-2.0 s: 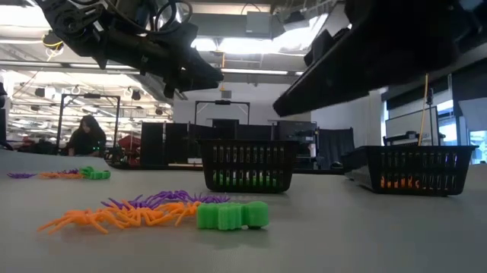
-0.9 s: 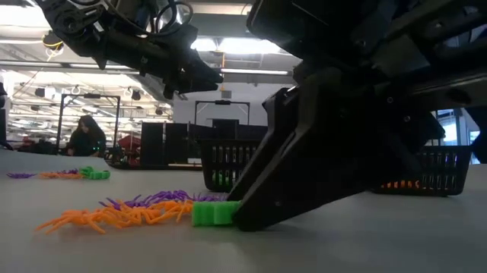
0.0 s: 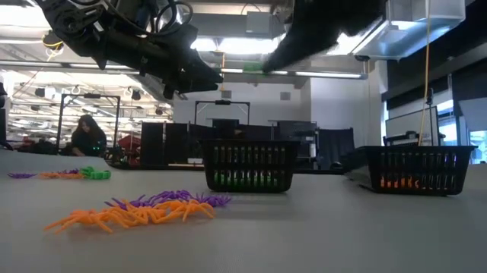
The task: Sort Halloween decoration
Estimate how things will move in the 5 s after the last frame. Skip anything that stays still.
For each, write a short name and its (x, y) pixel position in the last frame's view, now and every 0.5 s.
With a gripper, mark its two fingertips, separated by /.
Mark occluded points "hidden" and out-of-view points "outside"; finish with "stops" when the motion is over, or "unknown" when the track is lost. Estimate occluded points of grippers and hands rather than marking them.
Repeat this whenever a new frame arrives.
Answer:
green skull toy: (256, 68) (253, 180) (253, 180) hidden hidden hidden hidden hidden (250, 180) stops
purple toy spider: (211, 201) (211, 201) (211, 201) (214, 201) (218, 201) (220, 200) (221, 200) (217, 203) (226, 165) (282, 94) (349, 83)
orange toy spider: (144, 215) (144, 215) (144, 215) (144, 215) (142, 215) (139, 215) (135, 215) (134, 215) (144, 214) (150, 213) (150, 213)
orange toy spider: (87, 220) (87, 220) (87, 220) (87, 220) (85, 220) (81, 220) (78, 220) (76, 220) (88, 219) (96, 218) (96, 218)
robot's right gripper: (266, 74)/(267, 73) (250, 81)/(254, 86) (211, 102)/(211, 103) (216, 206)/(222, 196) (228, 199)/(228, 199) (242, 64)/(242, 65) (250, 227)/(248, 214) (254, 241)/(254, 240) (249, 170)/(249, 170) (290, 55)/(290, 55) (363, 82)/(363, 82)

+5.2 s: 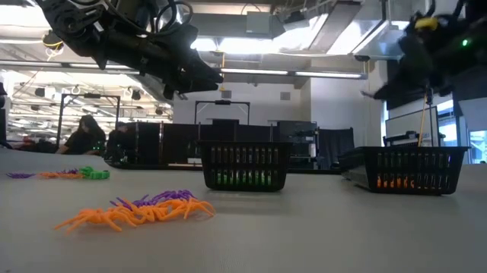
orange toy spider: (150, 213) (150, 213) (150, 213) (150, 213) (174, 162) (199, 112) (218, 71) (387, 86) (395, 144) (399, 182) (399, 182)
orange toy spider: (184, 208) (184, 208) (184, 208) (184, 208) (180, 209) (177, 210) stops
purple toy spider: (139, 204) (139, 204) (139, 204) (139, 204) (144, 204) (149, 204) (153, 204) stops
orange toy spider: (96, 218) (96, 218) (96, 218) (96, 218) (100, 218) (105, 218) stops
robot's right gripper: (375, 97)/(375, 97) (371, 114)/(378, 117) outside/(335, 6) (249, 109)/(241, 109) (207, 200)/(209, 186) (209, 227)/(209, 224) (273, 30)/(273, 30) (380, 67)/(380, 67) (406, 106)/(406, 107) (395, 37)/(387, 53) (316, 11)/(306, 27)

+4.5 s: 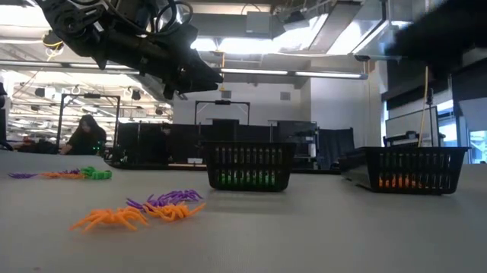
orange toy spider: (174, 212) (174, 212) (174, 212) (175, 207) (181, 206) (184, 206) (173, 203) (191, 174) (265, 70) (352, 100) (384, 158)
purple toy spider: (153, 204) (153, 204) (153, 204) (147, 203) (145, 203) (145, 203) (138, 203) stops
orange toy spider: (109, 218) (109, 218) (109, 218) (109, 218) (109, 218) (109, 218) (106, 218) (114, 218) (119, 218) stops
robot's right gripper: (395, 37)/(387, 53) (316, 11)/(306, 27) (204, 129)/(202, 133) (187, 227)/(191, 214) (204, 206)/(204, 205) (203, 158)/(204, 157) (201, 235)/(206, 221) (219, 199)/(219, 199) (282, 53)/(281, 53) (367, 92)/(367, 92) (381, 114)/(379, 119)

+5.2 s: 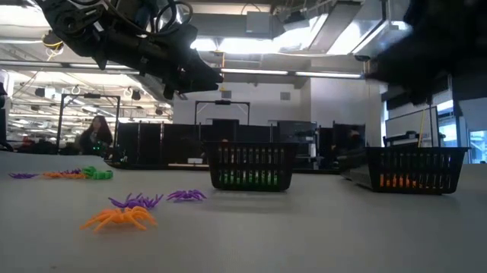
green skull toy: (253, 180) (253, 180) (253, 180) (253, 180) (253, 180) hidden (264, 182) stops
purple toy spider: (186, 196) (186, 196) (186, 196) (187, 195) (198, 194) (251, 159) (334, 66) (366, 87) hidden hidden hidden
black plastic basket: (251, 166) (251, 166) (251, 166) (250, 166) (250, 166) (258, 167) (263, 167) stops
robot's right gripper: (371, 64)/(366, 78) (306, 44)/(300, 58) (203, 122)/(209, 124) (190, 183)/(198, 178) (206, 210)/(209, 206) (255, 158)/(255, 158) (346, 73)/(346, 73) (371, 104)/(372, 104) (350, 105)/(357, 114) outside/(330, 24) (218, 9)/(218, 35)

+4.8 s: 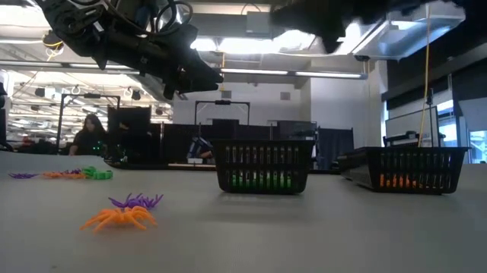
purple toy spider: (135, 202) (135, 202) (134, 193) (143, 185) (145, 11) (312, 61) (382, 91) hidden hidden hidden hidden
orange toy spider: (119, 218) (119, 218) (110, 214) (109, 211) (110, 210) (110, 210) (110, 210) (110, 210) (110, 210) (110, 210) (120, 189)
robot's right gripper: outside/(272, 21) (147, 84)/(158, 95) (140, 213)/(157, 199) (148, 219)/(152, 215) (168, 28)/(168, 29) (311, 70)/(311, 70) (381, 94)/(382, 94) (378, 104)/(387, 109) outside outside/(225, 2) (135, 179)/(148, 175)

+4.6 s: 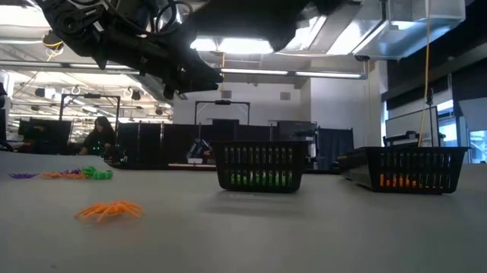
orange toy spider: (110, 210) (123, 183) (135, 156) (148, 130) (292, 96) (375, 82) (384, 108) (383, 111) (395, 132) (398, 137) (398, 133)
robot's right gripper: outside/(199, 25) (135, 201)/(151, 193) (137, 226)/(150, 216) (172, 123)/(172, 123) (315, 67)/(314, 67) (382, 84)/(382, 84) (394, 118)/(394, 120) (384, 93)/(383, 107) (410, 134)/(408, 143) (406, 120)/(405, 133) (406, 131)/(406, 132)

